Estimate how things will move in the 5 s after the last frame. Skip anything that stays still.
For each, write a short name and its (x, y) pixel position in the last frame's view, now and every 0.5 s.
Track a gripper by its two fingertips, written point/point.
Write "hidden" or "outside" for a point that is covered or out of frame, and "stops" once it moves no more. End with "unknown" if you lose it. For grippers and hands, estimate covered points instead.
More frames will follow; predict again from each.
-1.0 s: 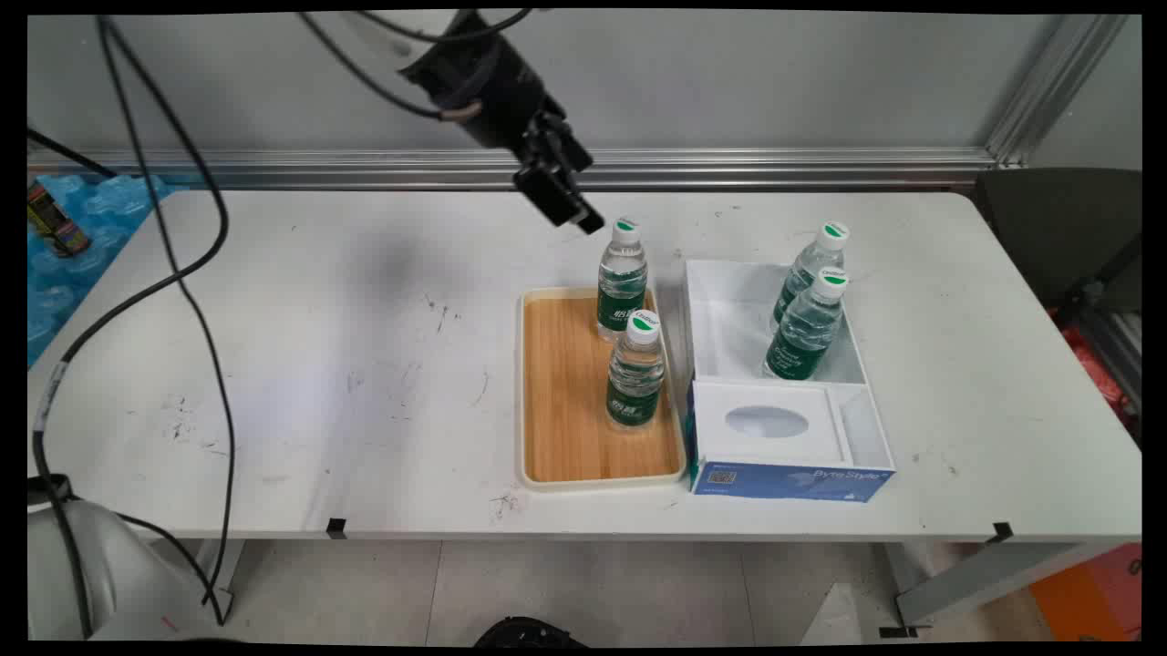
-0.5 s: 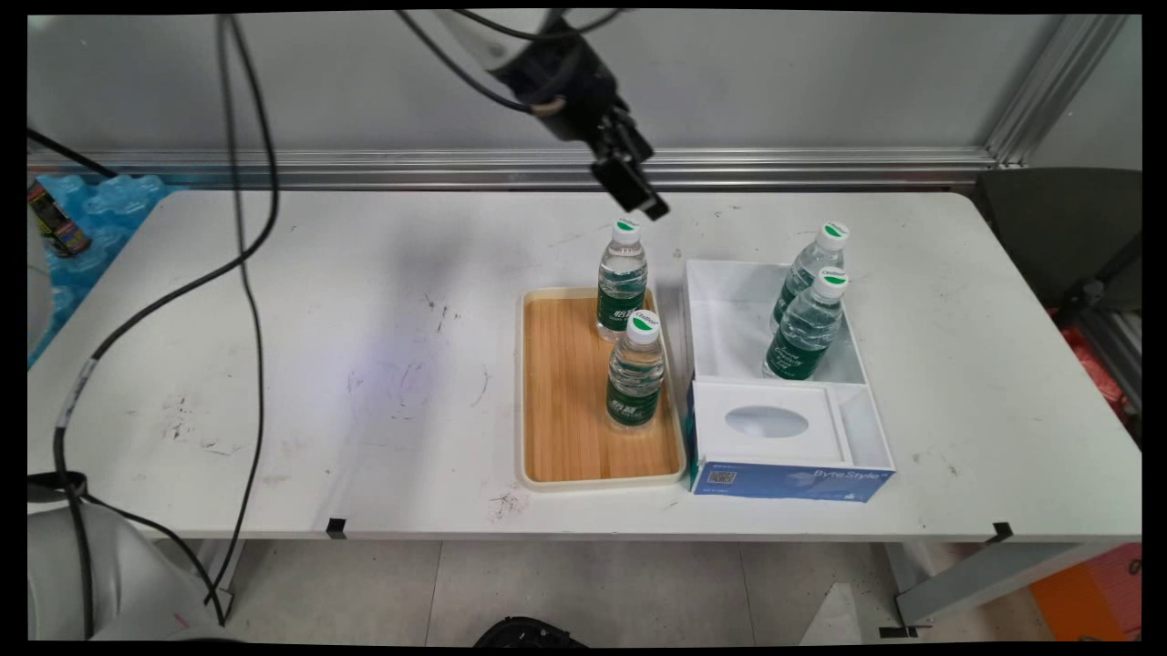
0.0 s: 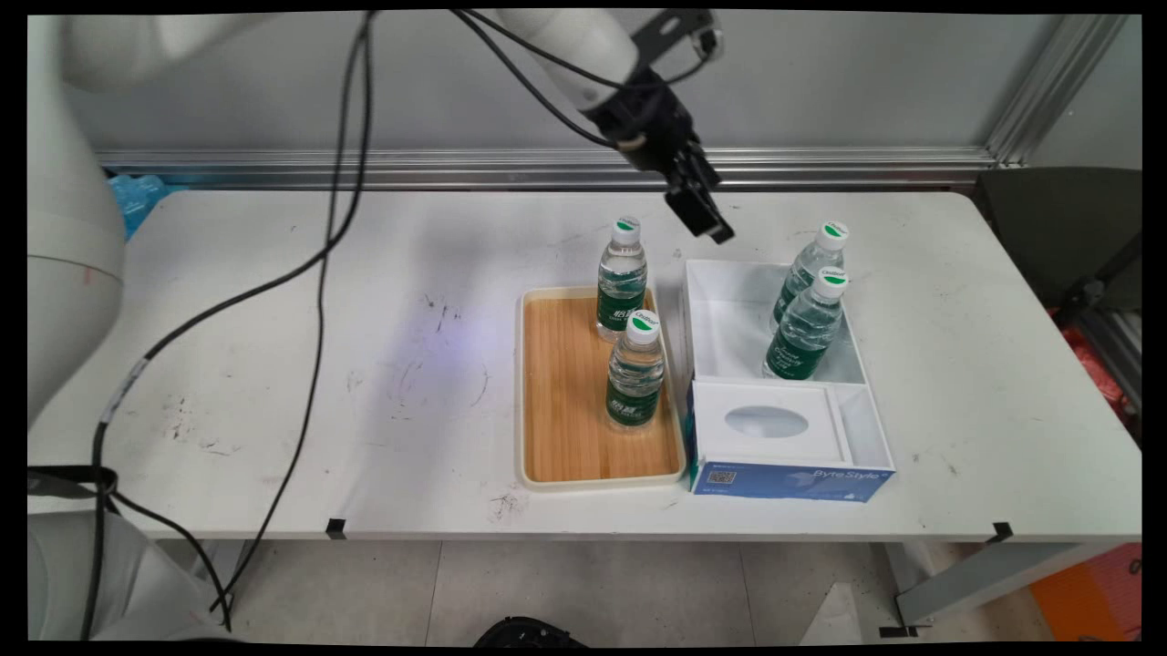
clear water bottle with green label: (808, 282) (808, 282) (809, 280) (812, 276) (814, 273) (816, 272) (819, 269) (821, 251) (816, 215) (779, 163) (705, 131)
black robot gripper: (722, 239)/(715, 199) (758, 266)/(752, 227) (785, 284)/(781, 247) (801, 292)/(798, 255) (809, 293)/(805, 259) (813, 293)/(811, 261) (816, 291)/(814, 262) (819, 274)/(817, 247) (814, 241)/(813, 214) (778, 191)/(778, 164) (705, 161)/(705, 135)

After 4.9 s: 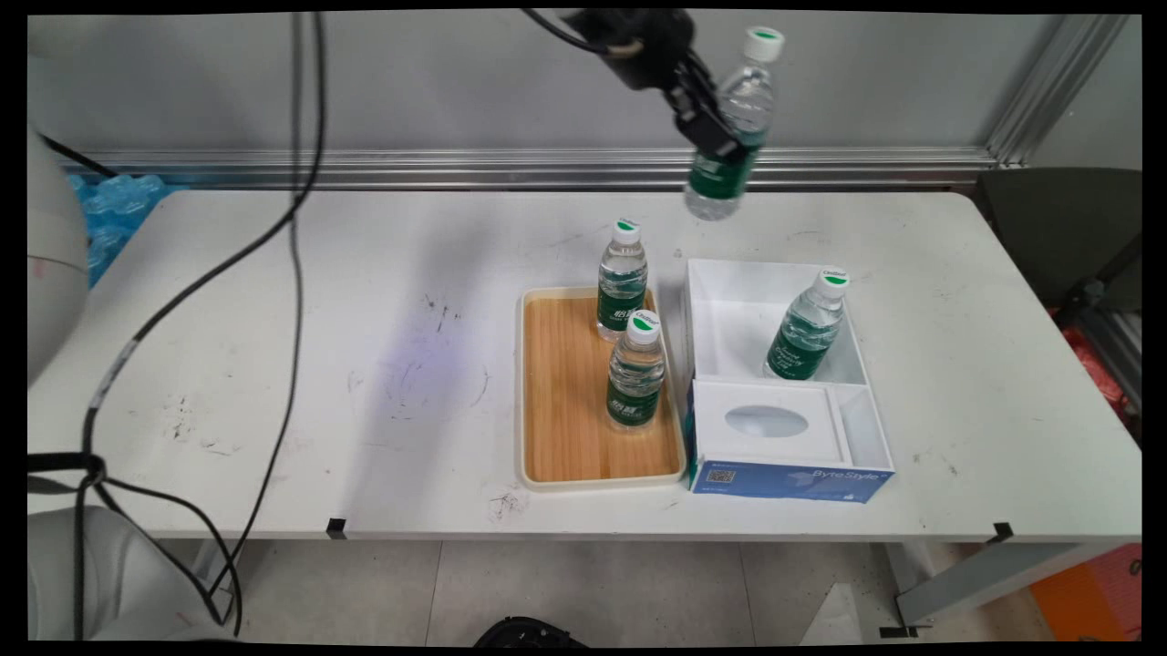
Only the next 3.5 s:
clear water bottle with green label: (733, 128) (627, 142) (547, 172) (527, 223) (529, 250) (536, 271) (548, 283) (558, 286)
black robot gripper: (733, 157)/(733, 131) (628, 174)/(629, 146) (548, 204)/(551, 175) (527, 252)/(530, 223) (529, 278)/(531, 249) (537, 297)/(538, 268) (551, 307)/(550, 278) (562, 310)/(560, 282)

